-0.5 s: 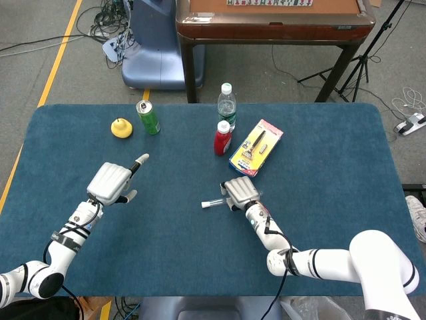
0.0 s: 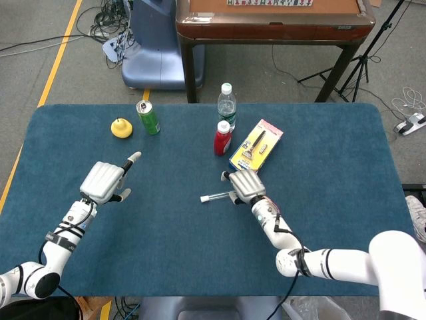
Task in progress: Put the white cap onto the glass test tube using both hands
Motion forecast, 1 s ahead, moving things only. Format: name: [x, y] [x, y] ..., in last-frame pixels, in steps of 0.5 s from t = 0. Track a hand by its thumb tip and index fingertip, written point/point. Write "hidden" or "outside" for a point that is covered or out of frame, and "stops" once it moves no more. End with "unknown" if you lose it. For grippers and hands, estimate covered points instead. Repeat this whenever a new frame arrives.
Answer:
left robot hand: [129, 191]/[140, 153] [90, 198]/[91, 159] [59, 217]/[52, 176]
right robot hand: [230, 193]/[223, 179] [293, 196]/[292, 186] [333, 213]/[335, 206]

